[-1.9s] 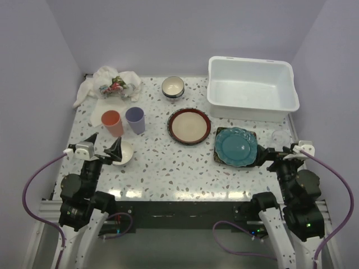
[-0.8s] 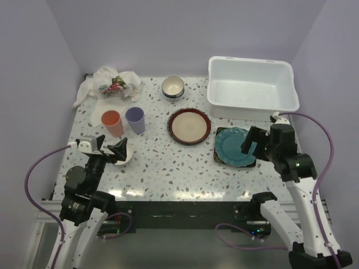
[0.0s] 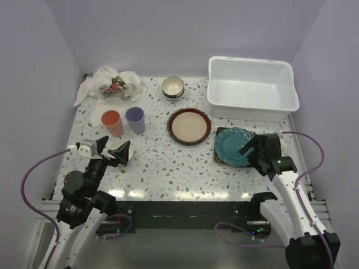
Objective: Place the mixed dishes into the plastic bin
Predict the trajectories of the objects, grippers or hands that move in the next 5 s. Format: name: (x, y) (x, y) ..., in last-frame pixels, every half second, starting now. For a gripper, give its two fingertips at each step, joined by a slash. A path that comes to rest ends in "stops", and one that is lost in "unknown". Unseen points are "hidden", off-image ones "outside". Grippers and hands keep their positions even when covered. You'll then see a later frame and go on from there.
robot's right gripper: (241, 151)/(255, 166) (243, 148)/(253, 163) (242, 147)/(251, 163) (239, 145)/(246, 160) (241, 147)/(248, 161) (241, 149)/(245, 158) (243, 158)/(244, 160) (243, 159)/(244, 161) (243, 159)/(244, 161) (243, 160)/(245, 163) (243, 156)/(248, 164)

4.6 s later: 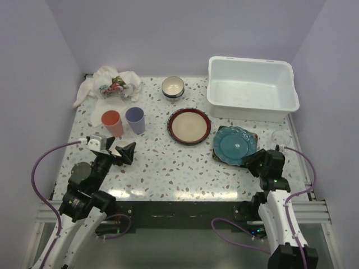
teal scalloped plate: (235, 146) (234, 144) (233, 142) (232, 140) (230, 138) (230, 138) (230, 138) (229, 140) (228, 141) (227, 144) (225, 149)
robot's left gripper: (115, 137)/(135, 142) (115, 137)/(135, 142) (120, 136)/(139, 142) (144, 138)/(159, 143) (165, 132)/(179, 135) (178, 136)/(191, 138) (195, 140)/(209, 138) (200, 150)/(213, 146) (205, 149)/(215, 144) (207, 150)/(213, 146) (208, 148)/(208, 148)
robot's right gripper: (242, 159)/(246, 164) (243, 155)/(248, 164) (243, 152)/(246, 159) (242, 156)/(243, 157) (241, 149)/(242, 150) (242, 146)/(242, 147) (241, 146)/(241, 147) (239, 148)/(240, 149) (238, 150)/(238, 151) (235, 155)/(236, 156) (233, 165)/(233, 165)

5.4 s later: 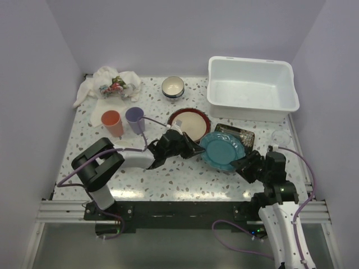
teal scalloped plate: (222, 151) (217, 147) (217, 149) (217, 149) (218, 140) (222, 121) (227, 105) (233, 90) (233, 87) (230, 89) (230, 91)
robot's left gripper: (204, 149)/(204, 149) (197, 147)/(198, 147) (197, 148)/(197, 148) (197, 149)/(197, 149) (184, 140)/(190, 136) (135, 122)/(153, 123) (115, 133)/(137, 136) (117, 133)/(138, 137) stops
robot's right gripper: (231, 163)/(236, 170) (229, 158)/(239, 169) (226, 151)/(232, 161) (227, 154)/(228, 155) (230, 147)/(231, 148) (235, 116)/(236, 117) (247, 91)/(248, 92) (249, 86)/(250, 87) (243, 88)/(244, 90) (240, 91)/(241, 92) (240, 89)/(243, 93)

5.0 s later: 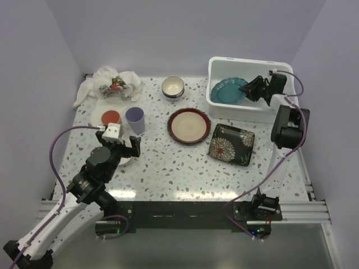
robot's left gripper: (119, 133)/(140, 137) (118, 133)/(139, 137) (119, 133)/(140, 137) (119, 133)/(140, 137) (118, 133)/(139, 137) (117, 133)/(139, 137) (119, 133)/(139, 137) (132, 132)/(152, 135) (157, 134)/(174, 131) (169, 128)/(178, 126) (168, 130)/(176, 129)
robot's right gripper: (240, 89)/(243, 93) (238, 90)/(246, 101) (237, 90)/(247, 100) (235, 96)/(248, 104) (236, 93)/(251, 99) (242, 78)/(260, 84) (239, 91)/(254, 98) (232, 117)/(245, 121) (226, 128)/(239, 130) (223, 132)/(236, 133) (222, 132)/(236, 133)

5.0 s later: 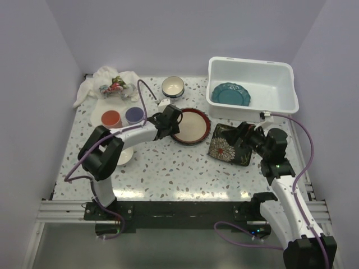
red-rimmed cream plate: (189, 126) (190, 126) (191, 126) (188, 129) (190, 133) (194, 136) (195, 137) (197, 136) (197, 138) (196, 137) (208, 119)
robot's left gripper: (168, 130)/(176, 129) (169, 130)/(176, 129) (172, 129)/(172, 129) (168, 131)/(168, 131) (169, 134)/(170, 134) (175, 138)/(175, 138) (176, 139)/(176, 139) (177, 143)/(177, 142) (176, 147)/(182, 144) (165, 135)/(180, 131) (130, 124)/(150, 127)
robot's right gripper: (222, 132)/(236, 133) (223, 132)/(237, 132) (219, 136)/(232, 138) (209, 139)/(220, 145) (201, 140)/(211, 151) (199, 138)/(208, 150) (200, 140)/(207, 148) (207, 144)/(209, 146) (209, 142)/(210, 144) (208, 142)/(210, 144) (219, 112)/(221, 114)

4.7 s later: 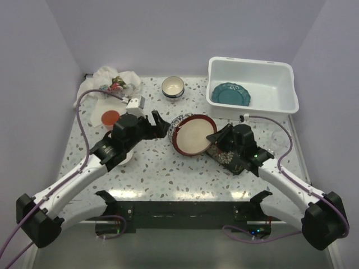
red-rimmed cream plate: (195, 135) (216, 111) (236, 86) (236, 85) (231, 90) (229, 91) (229, 91) (228, 93) (230, 95) stops
robot's left gripper: (151, 124)/(169, 124) (126, 133)/(147, 137) (123, 132)/(144, 136) (126, 133)/(146, 137) stops
robot's right gripper: (208, 137)/(210, 139) (233, 95)/(235, 97) (248, 91)/(249, 94) (248, 88)/(249, 91) (242, 92)/(243, 94) (240, 94)/(241, 96) (240, 93)/(241, 95) (234, 99)/(241, 105) (237, 101)/(246, 107) (240, 89)/(253, 96) (237, 97)/(253, 105)

